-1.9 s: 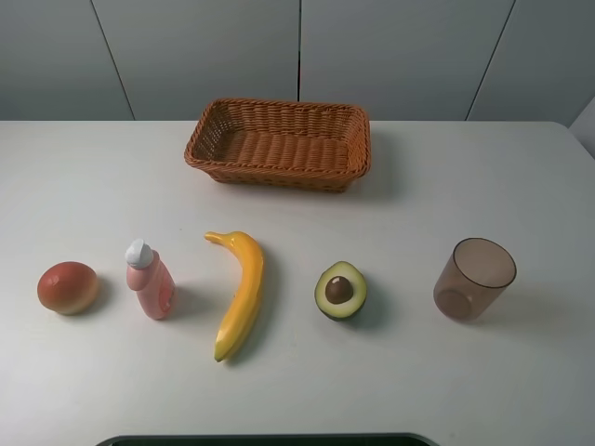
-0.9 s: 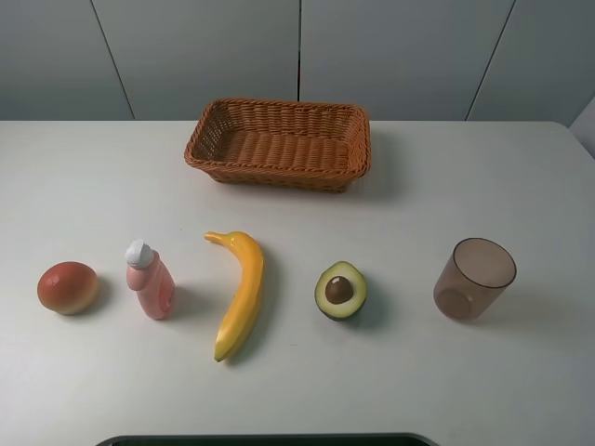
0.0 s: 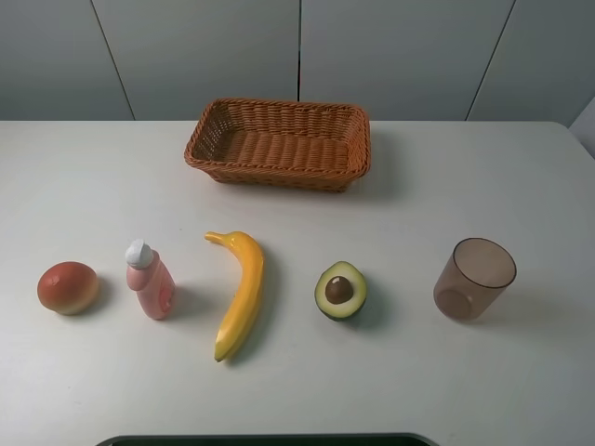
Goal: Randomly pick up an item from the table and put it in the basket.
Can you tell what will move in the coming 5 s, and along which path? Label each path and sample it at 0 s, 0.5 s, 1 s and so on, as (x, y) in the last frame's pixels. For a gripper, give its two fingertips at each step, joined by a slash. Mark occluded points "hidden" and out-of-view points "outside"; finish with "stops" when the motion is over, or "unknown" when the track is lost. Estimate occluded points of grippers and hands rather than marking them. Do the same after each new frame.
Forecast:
halved avocado with brown pit: (340, 291) (340, 291) (340, 291) (340, 291) (340, 291) (340, 291) (340, 291) (339, 291) (332, 293) (330, 293) (332, 169)
black robot gripper: outside outside outside outside (405, 187)/(493, 184) (348, 242)/(429, 240) (300, 292)/(376, 290) (301, 305)/(371, 304) (312, 303)/(359, 303) (314, 303)/(355, 303) (316, 180)/(359, 173)

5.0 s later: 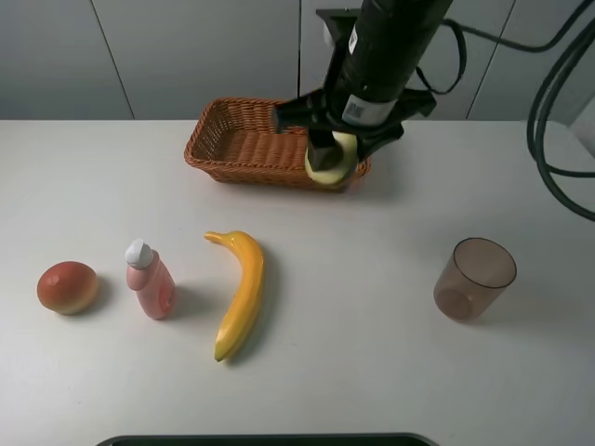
halved avocado with brown pit: (332, 158) (311, 143) (293, 130) (298, 133) (306, 138) (311, 141) stops
black robot gripper: (316, 169)/(359, 162) (298, 150)/(333, 147) (282, 133)/(311, 133) outside outside outside outside outside outside outside outside

